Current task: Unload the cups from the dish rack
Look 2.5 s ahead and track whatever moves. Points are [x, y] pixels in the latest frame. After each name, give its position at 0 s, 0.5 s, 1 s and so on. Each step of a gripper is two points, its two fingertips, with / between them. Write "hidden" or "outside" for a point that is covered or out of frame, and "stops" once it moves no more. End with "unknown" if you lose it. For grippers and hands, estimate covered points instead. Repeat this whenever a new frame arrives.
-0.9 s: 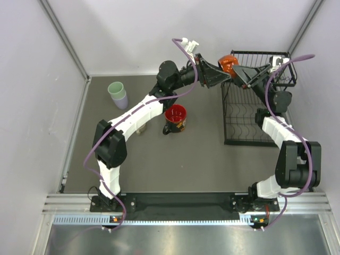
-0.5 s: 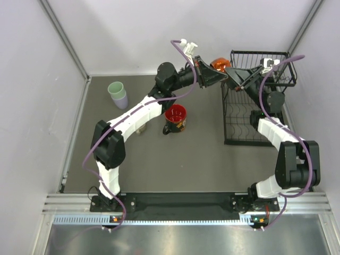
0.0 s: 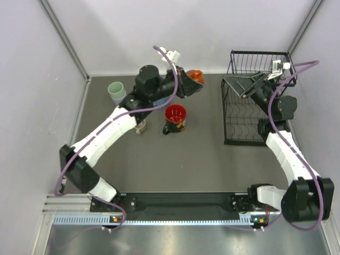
small orange mug: [194, 79] [119, 111] [115, 139] [116, 148] stops
robot's left gripper: [201, 84]/[202, 84] [126, 110]/[127, 109] [120, 140]/[121, 139] [125, 149]/[126, 148] [121, 149]/[129, 143] [124, 114]/[137, 106]
robot's right gripper: [224, 76]/[225, 75] [218, 97]/[225, 96] [219, 105]/[229, 107] [222, 107]/[233, 109] [223, 107]/[236, 109] [220, 104]/[236, 103]

